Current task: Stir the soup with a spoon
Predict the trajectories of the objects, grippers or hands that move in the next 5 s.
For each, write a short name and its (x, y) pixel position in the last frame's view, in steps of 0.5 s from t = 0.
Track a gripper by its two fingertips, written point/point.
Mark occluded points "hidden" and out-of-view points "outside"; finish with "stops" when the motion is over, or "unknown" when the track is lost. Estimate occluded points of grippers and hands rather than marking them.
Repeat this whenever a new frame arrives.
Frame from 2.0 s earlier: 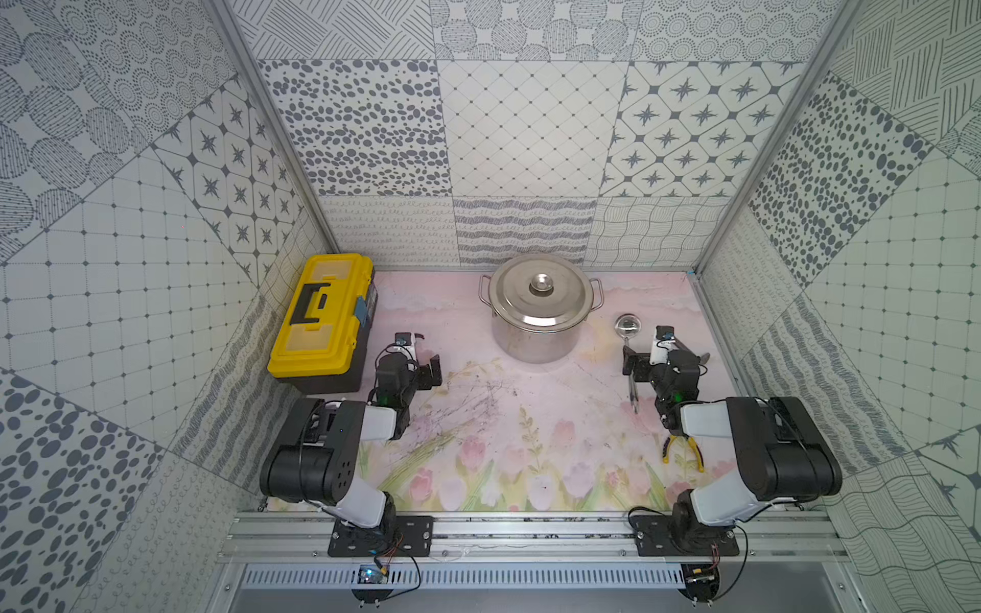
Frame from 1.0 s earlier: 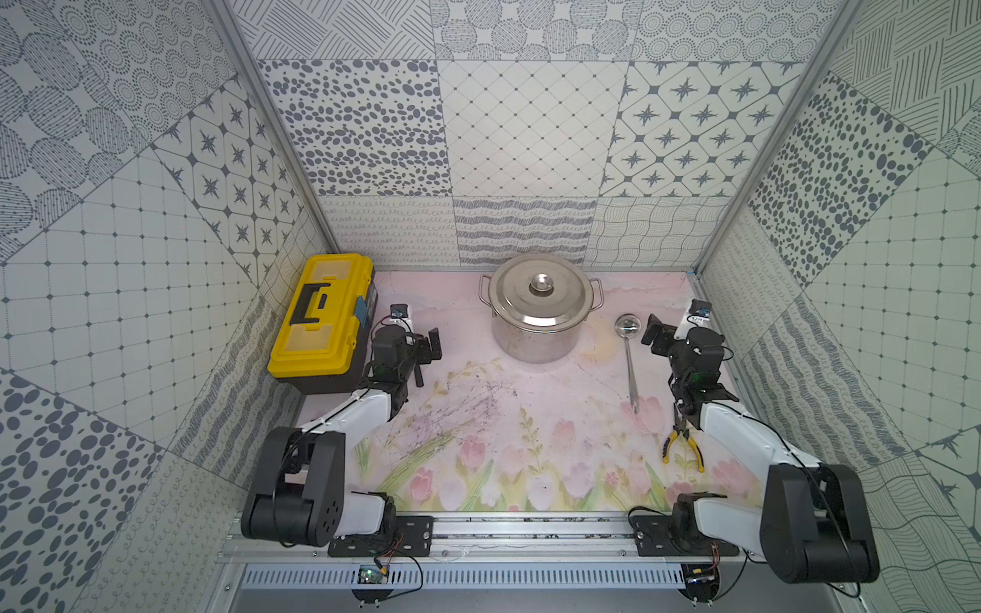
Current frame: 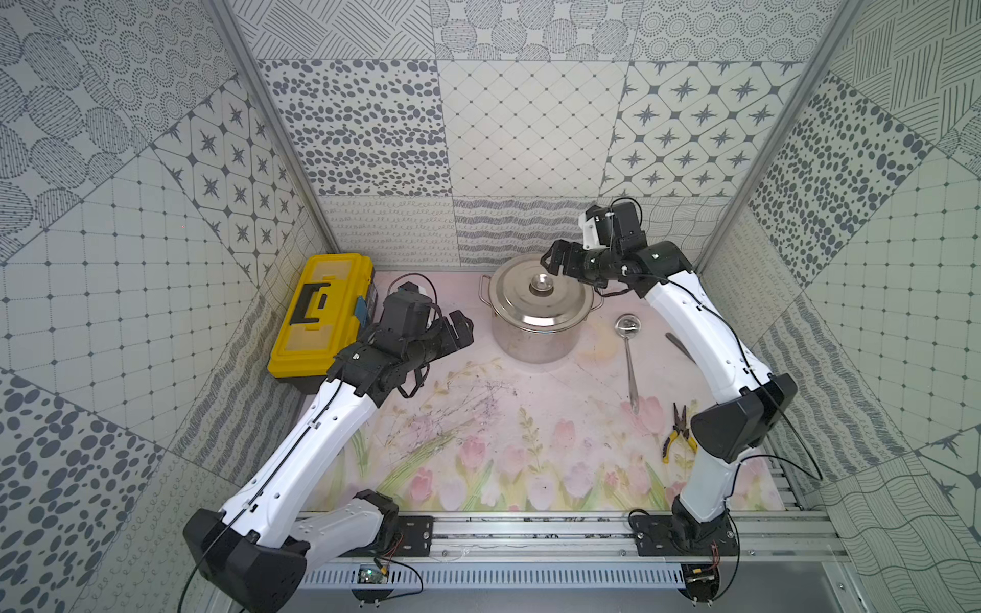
steel pot lid: (541, 290) (541, 290) (541, 290) (541, 290) (541, 290) (539, 290) (538, 289) (532, 286) (509, 350) (505, 451) (489, 456)
robot's left gripper: (434, 341)/(471, 324) (435, 349)/(472, 331) (439, 345)/(475, 327) (448, 333)/(483, 315) (454, 327)/(487, 310) (454, 324)/(488, 307) (451, 322)/(485, 306) (447, 320)/(481, 304) (429, 314)/(464, 297) (412, 324)/(447, 304) (409, 340)/(442, 319)
robot's right gripper: (544, 259)/(577, 270) (534, 276)/(571, 278) (530, 288)/(562, 287) (530, 285)/(559, 284) (528, 284)/(555, 283) (530, 283)/(553, 282) (528, 283)/(550, 280) (524, 271)/(548, 268) (498, 341)/(523, 329) (494, 447)/(517, 427) (477, 447)/(500, 433)

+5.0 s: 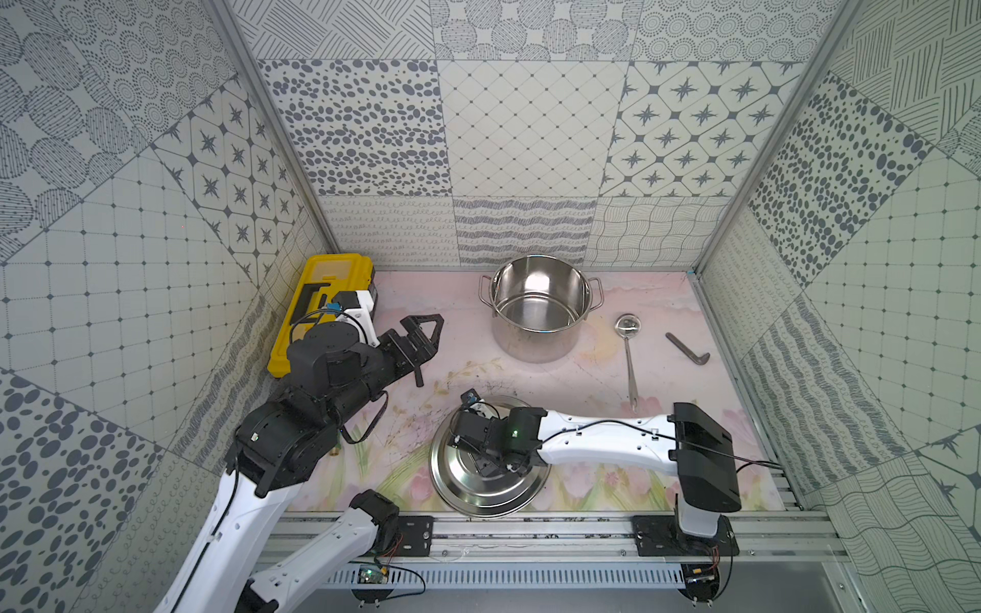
steel pot lid: (489, 457) (486, 441) (484, 429) stops
robot's left gripper: (409, 340)/(442, 318) (411, 348)/(442, 325) (410, 348)/(442, 325) (412, 350)/(443, 327) (422, 347)/(456, 325) (469, 333)/(505, 319) (504, 352)/(542, 348) (498, 351)/(537, 348) (490, 345)/(529, 340) (486, 339)/(524, 332) (486, 337)/(525, 331)
robot's right gripper: (477, 449)/(500, 434) (472, 434)/(493, 421) (473, 426)/(495, 416) (466, 431)/(500, 414) (486, 423)/(524, 405) (605, 364)/(627, 371) (623, 363)/(637, 369) (621, 361)/(634, 365) stops

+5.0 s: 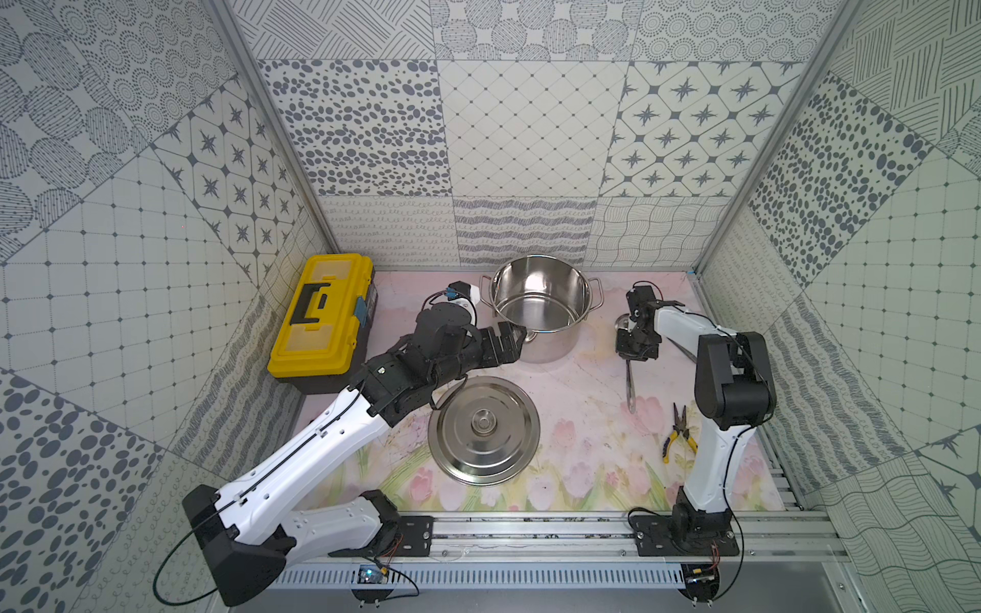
robot's left gripper: (486, 337)/(525, 331) (487, 337)/(525, 331) (500, 349)/(537, 345) (500, 357)/(536, 353) (496, 359)/(531, 356) stops
robot's right gripper: (625, 357)/(632, 358) (627, 356)/(631, 357) (628, 359)/(630, 360) (626, 361)/(629, 362) (620, 357)/(636, 361) (620, 361)/(629, 364) (620, 363)/(622, 363) (616, 365)/(617, 366) (611, 335)/(621, 338) (605, 348)/(618, 353) (604, 356)/(614, 360)

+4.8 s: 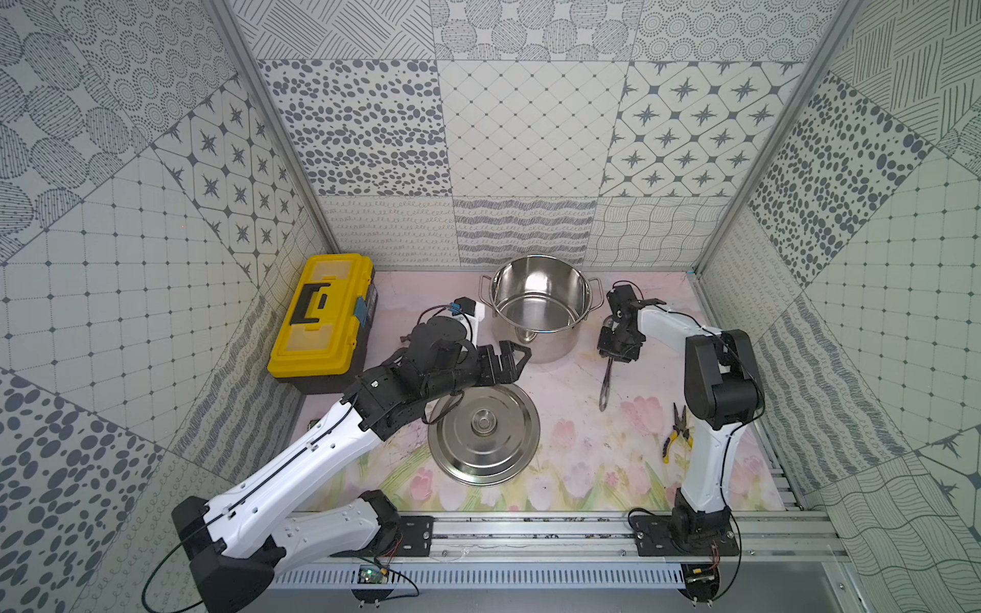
robot's left gripper: (493, 356)/(529, 352) (491, 357)/(526, 353) (493, 362)/(529, 359) (503, 373)/(540, 372) (505, 379)/(542, 379) (508, 381)/(545, 382) (509, 382)/(546, 383) (505, 380)/(542, 381) (504, 381)/(541, 382) (511, 390)/(550, 395) (568, 410)/(590, 419)
robot's right gripper: (603, 355)/(615, 359) (607, 357)/(614, 360) (610, 362)/(614, 363) (612, 367)/(615, 368) (612, 366)/(614, 367) (611, 374)/(613, 375) (596, 372)/(614, 378) (598, 376)/(611, 380) (603, 374)/(605, 375) stops

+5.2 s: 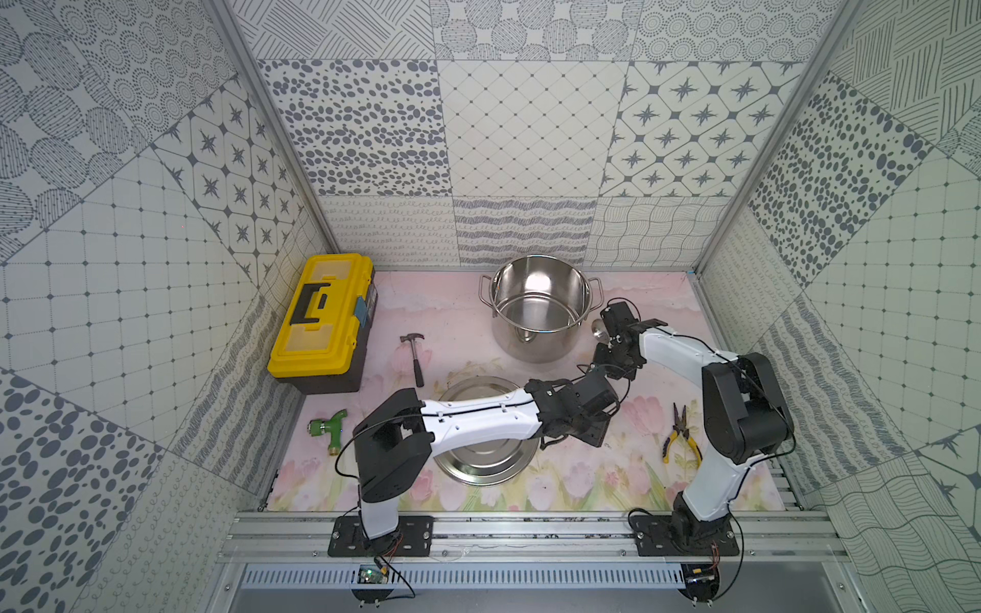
long steel ladle: (601, 366) (601, 366) (601, 366) (599, 365) (607, 367) (632, 362) (671, 330) (644, 297) (613, 280) (593, 274) (578, 271)
robot's left gripper: (581, 419)/(606, 430) (588, 421)/(612, 431) (587, 416)/(607, 423) (596, 409)/(597, 410) (597, 413)/(598, 413) (628, 407)/(628, 408) (653, 378)/(654, 378) (617, 344)/(618, 345) (600, 330)/(601, 329) (590, 322)/(591, 322) (580, 316)/(581, 315)
robot's right gripper: (601, 374)/(603, 374) (600, 374)/(601, 374) (600, 375)/(602, 376) (599, 375)/(600, 375) (604, 357)/(628, 370) (653, 349)/(675, 367) (661, 327)/(677, 352) (623, 295)/(629, 317) (590, 290)/(594, 309) (580, 287)/(584, 301) (572, 288)/(574, 300)

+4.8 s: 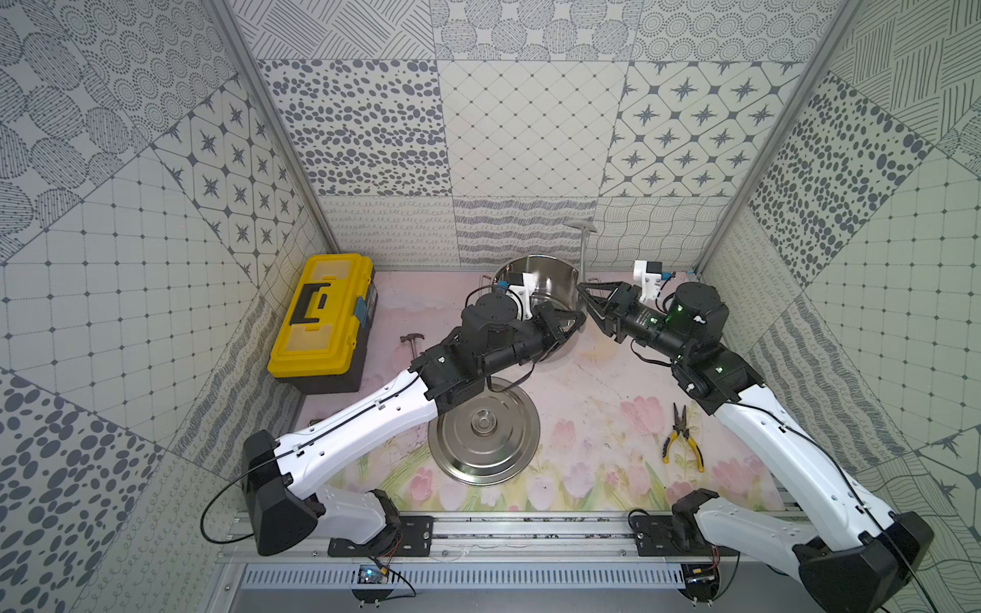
long steel ladle: (581, 270) (572, 273) (560, 276) (547, 288) (542, 305) (537, 304) (538, 294) (547, 301) (540, 312) (531, 307) (546, 294)
robot's left gripper: (583, 317)/(584, 317) (578, 318)/(578, 317) (571, 316)/(575, 309) (516, 293)/(540, 267) (486, 278)/(527, 262) (480, 276)/(527, 269) (471, 280)/(516, 273) (476, 286)/(519, 279) (478, 288)/(521, 280) (472, 292)/(515, 285) (475, 293)/(517, 287)
robot's right gripper: (578, 286)/(580, 298) (567, 290)/(568, 298) (562, 291)/(562, 293) (550, 293)/(550, 296) (542, 308)/(542, 311) (523, 315)/(524, 318) (521, 292)/(522, 295) (556, 297)/(557, 299) (543, 323)/(544, 325) (514, 309)/(514, 311) (538, 284)/(538, 287)

